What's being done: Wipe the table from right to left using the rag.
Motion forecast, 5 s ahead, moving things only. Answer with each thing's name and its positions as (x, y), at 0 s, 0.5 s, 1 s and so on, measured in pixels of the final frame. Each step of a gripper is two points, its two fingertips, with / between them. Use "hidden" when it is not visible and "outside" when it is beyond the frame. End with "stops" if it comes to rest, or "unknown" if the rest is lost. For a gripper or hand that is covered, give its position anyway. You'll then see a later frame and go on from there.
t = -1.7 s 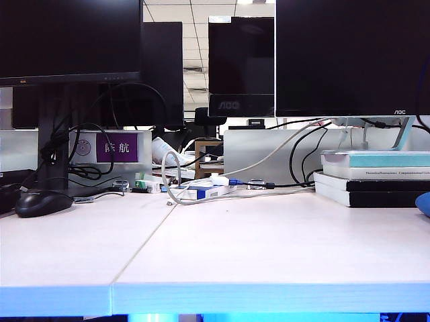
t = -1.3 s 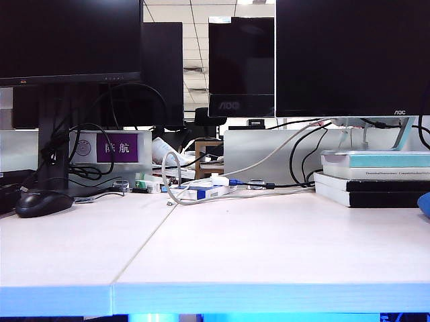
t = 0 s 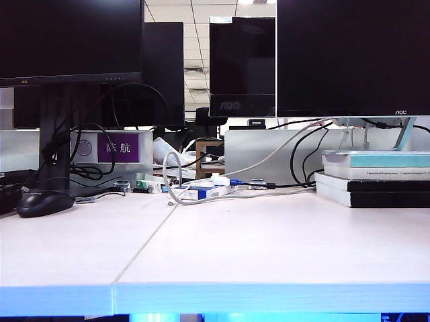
blue rag: hidden hidden (413, 212) (396, 216) (357, 219) (303, 221) (244, 220) (144, 225) (103, 225) (62, 225) (31, 230)
robot's right gripper: outside outside outside (405, 224)/(408, 225) (348, 224)/(351, 225) (273, 222)/(276, 223) (229, 226)/(232, 227) (137, 226)/(140, 228) (101, 225)/(104, 227) (45, 228)/(48, 230) outside

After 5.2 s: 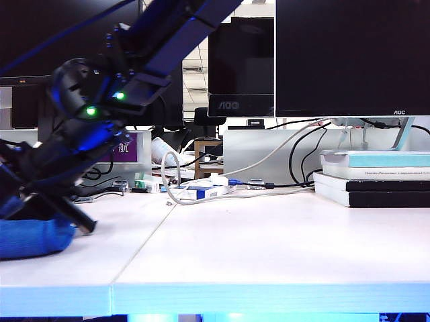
blue rag: (24, 232) (16, 235) (11, 234) (6, 218) (5, 218) (7, 230) (9, 241) (13, 239) (21, 240) stops

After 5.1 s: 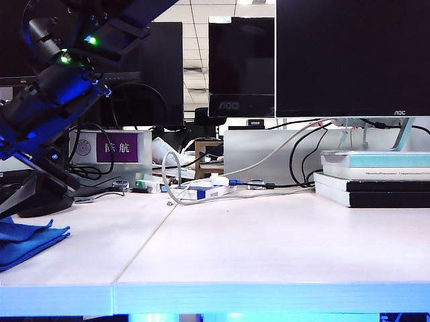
robot's right gripper: outside outside outside outside outside outside outside (24, 36)/(31, 41) outside outside outside

